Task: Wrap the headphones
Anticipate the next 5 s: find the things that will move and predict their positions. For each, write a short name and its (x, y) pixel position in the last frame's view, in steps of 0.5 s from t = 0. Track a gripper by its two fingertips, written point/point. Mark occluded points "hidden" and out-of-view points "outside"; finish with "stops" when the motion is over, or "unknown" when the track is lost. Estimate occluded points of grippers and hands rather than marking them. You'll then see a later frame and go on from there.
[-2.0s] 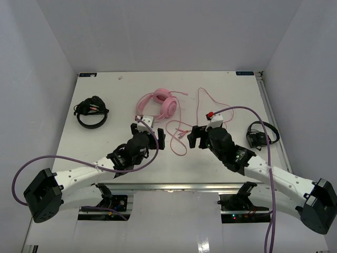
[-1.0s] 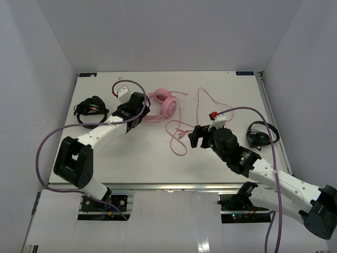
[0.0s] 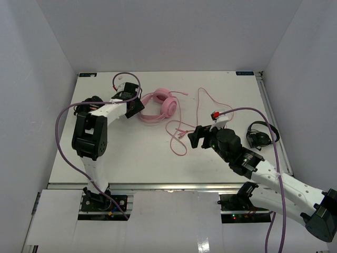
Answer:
pink headphones: (158, 105) (158, 105) (159, 105) (157, 89) (163, 104) (162, 102) (165, 96) (164, 89) (164, 89) (164, 103) (163, 134)
pink headphone cable: (195, 120) (195, 120) (195, 120) (195, 119) (198, 124) (199, 123) (199, 122) (200, 121) (199, 121) (201, 123) (205, 127)
robot's left gripper: (132, 115)/(141, 110) (136, 116)/(143, 112) (139, 114)/(140, 114) (129, 95)/(131, 94) (139, 89)/(140, 89) (137, 88)/(139, 88) (140, 88)/(142, 87) (136, 77)/(138, 77) (136, 80)/(138, 80) (137, 81)/(139, 81) (147, 107)/(148, 108)
robot's right gripper: (188, 134)/(204, 131) (188, 135)/(204, 131) (188, 135)/(203, 131) (187, 135)/(203, 128) (191, 140)/(204, 127) (188, 154)/(196, 137) (173, 154)/(180, 139) (166, 157)/(170, 145) (165, 151)/(168, 142) (164, 150)/(166, 144) (168, 148)/(168, 148)

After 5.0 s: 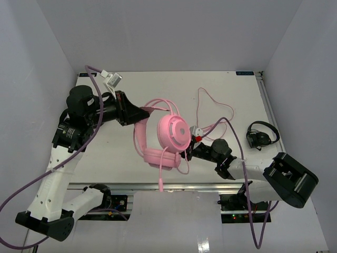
pink headphones: (163, 137) (162, 157) (176, 152) (176, 143) (165, 137) (161, 131) (160, 124) (162, 117) (163, 113) (161, 112) (158, 112)
pink headphone cable: (205, 127) (203, 127) (201, 119) (201, 121) (202, 121) (201, 121) (199, 122) (197, 123) (196, 122) stops
robot's left gripper: (148, 113)/(149, 114) (150, 132)/(151, 133) (169, 136)/(170, 137) (155, 126)/(157, 126) (140, 123)/(142, 123) (136, 121)/(138, 121) (133, 117)/(136, 117) (133, 116)/(135, 115) (132, 115)/(134, 114) (129, 114)/(131, 113) (127, 114)/(129, 113)
robot's right gripper: (168, 147)/(168, 147) (168, 126)/(168, 126) (169, 110)/(169, 110) (181, 113)/(181, 113) (175, 129)/(175, 129) (167, 144)/(168, 144) (159, 152)/(159, 152) (156, 150)/(157, 150) (158, 149)/(159, 148) stops

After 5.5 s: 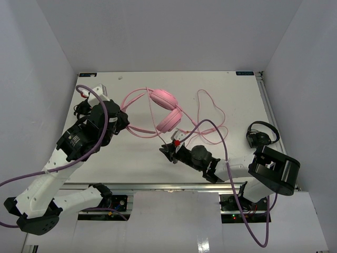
pink headphones: (155, 112) (154, 113) (154, 113) (160, 116) (171, 139) (173, 144) (173, 146) (172, 143) (171, 141) (170, 140) (168, 138)
pink headphone cable: (192, 121) (191, 121) (191, 121) (192, 121) (197, 128) (195, 136) (195, 137) (196, 134) stops
robot's left gripper: (124, 115)/(127, 114) (123, 116)/(125, 115) (122, 117)/(124, 115) (128, 117)/(130, 116) (145, 125)/(147, 126) (147, 135)/(149, 136) (147, 135)/(149, 136) (147, 132)/(149, 133) (146, 126)/(148, 127) (141, 121)/(143, 122) (141, 121)/(143, 122)
robot's right gripper: (159, 148)/(161, 146) (160, 148)/(162, 145) (161, 149)/(162, 147) (160, 150)/(161, 149) (172, 139)/(172, 139) (185, 120)/(185, 120) (188, 122)/(188, 122) (187, 117)/(187, 117) (185, 122)/(185, 122) (182, 126)/(182, 126) (176, 130)/(176, 130)

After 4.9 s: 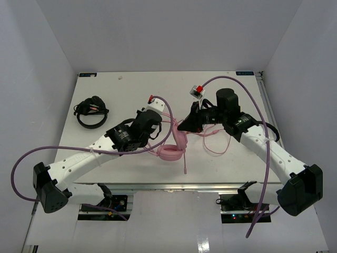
pink headphones: (168, 139) (167, 131) (167, 122) (165, 118) (162, 115) (161, 114) (163, 116) (160, 113) (155, 110) (151, 110) (147, 110)
pink headphone cable: (199, 134) (195, 134) (191, 132) (188, 133) (187, 134) (186, 134) (184, 135) (182, 134) (181, 133) stops
robot's left gripper: (141, 121)/(143, 122) (142, 117)/(144, 118) (140, 115)/(142, 115) (136, 115)/(138, 115) (131, 115)/(134, 115) (131, 117)/(133, 116) (133, 118)/(135, 117) (129, 117)/(131, 116) (125, 116)/(127, 115) (120, 116)/(122, 115) (116, 117)/(118, 116)
robot's right gripper: (177, 128)/(177, 128) (177, 137)/(177, 136) (174, 144)/(174, 143) (168, 149)/(168, 148) (159, 155)/(159, 155) (151, 153)/(151, 153) (142, 149)/(142, 149) (150, 159)/(150, 159) (154, 157)/(155, 156) (157, 156)/(157, 155) (158, 157)/(158, 156)

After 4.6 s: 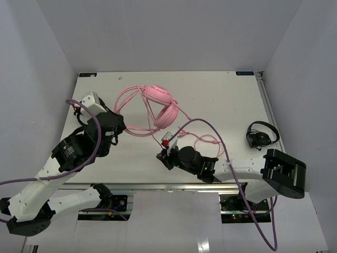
pink headphones: (150, 110) (146, 110) (144, 110) (145, 113) (147, 112) (168, 142) (179, 145) (174, 144) (173, 141) (172, 136) (167, 129)
pink headphone cable: (179, 133) (178, 132) (177, 132) (176, 133) (177, 133) (189, 142) (198, 138) (195, 137) (193, 136) (193, 135) (186, 135)
robot's left gripper: (119, 117)/(122, 116) (115, 117)/(117, 116) (113, 117)/(115, 116) (109, 117)/(111, 116) (112, 113)/(114, 112) (142, 130)/(144, 131) (154, 133)/(156, 134) (150, 127)/(152, 128) (147, 125)/(149, 126) (145, 123)/(147, 124) (139, 123)/(141, 123)
robot's right gripper: (156, 156)/(157, 155) (158, 157)/(159, 156) (162, 155)/(162, 155) (174, 153)/(174, 153) (175, 152)/(175, 152) (188, 123)/(188, 123) (191, 115)/(191, 115) (189, 119)/(189, 119) (181, 124)/(181, 124) (176, 129)/(176, 129) (166, 142)/(166, 142)

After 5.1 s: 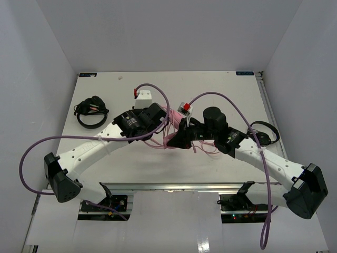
pink headphones: (166, 128) (164, 123) (160, 117) (155, 113) (150, 110) (149, 114) (161, 133) (175, 144) (176, 148) (173, 151) (173, 152)
pink headphone cable: (185, 135) (181, 133) (178, 133) (175, 132) (173, 129) (171, 130) (177, 140) (186, 145) stops
robot's left gripper: (138, 123)/(140, 123) (133, 120)/(135, 120) (129, 121)/(131, 120) (122, 117)/(125, 116) (118, 118)/(120, 117) (117, 120)/(119, 119) (132, 127)/(134, 127) (147, 133)/(149, 134) (148, 134)/(150, 135) (147, 137)/(148, 138) (148, 138)/(150, 139)
robot's right gripper: (166, 144)/(166, 143) (165, 145)/(165, 145) (159, 149)/(159, 149) (159, 152)/(159, 152) (161, 153)/(161, 153) (167, 155)/(167, 155) (178, 142)/(178, 142) (186, 135)/(186, 135) (188, 133)/(189, 133) (192, 127)/(193, 127) (195, 120)/(196, 119)

